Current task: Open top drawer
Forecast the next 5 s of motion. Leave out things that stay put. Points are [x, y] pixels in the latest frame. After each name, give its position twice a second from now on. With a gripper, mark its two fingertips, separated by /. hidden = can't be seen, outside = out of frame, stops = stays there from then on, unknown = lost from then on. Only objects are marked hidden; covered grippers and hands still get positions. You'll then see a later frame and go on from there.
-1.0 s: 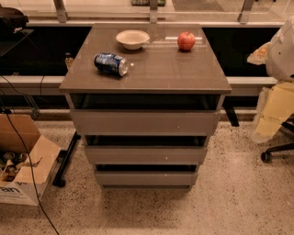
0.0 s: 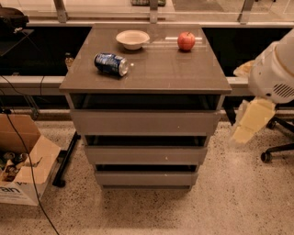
gray drawer: [145, 116] [145, 116] [145, 116] [145, 116] [145, 116] [145, 116] [145, 116] [145, 116] [145, 118] [145, 121] [145, 122]
robot gripper with yellow fingers: [234, 144]/[235, 73] [220, 146]/[228, 85] [210, 145]/[222, 91] [198, 150]/[216, 101] [187, 147]/[209, 105] [178, 143]/[198, 104] [173, 140]/[191, 105] [172, 137]/[187, 108] [178, 131]/[186, 113] [180, 132]/[185, 117] [181, 136]/[186, 118]

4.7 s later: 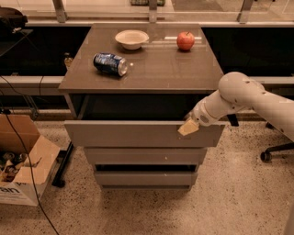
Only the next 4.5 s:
gray drawer: [145, 122] [145, 122] [145, 122] [145, 122] [144, 128] [144, 134] [144, 134] [144, 133] [144, 135] [144, 136]
robot gripper with yellow fingers: [181, 132]/[185, 118] [182, 138]/[187, 118] [183, 144]/[189, 117] [185, 148]/[189, 118] [190, 150]/[190, 131] [193, 154]/[190, 142] [196, 160]/[191, 136] [201, 169]/[195, 134] [202, 174]/[198, 142] [201, 177]/[199, 147]

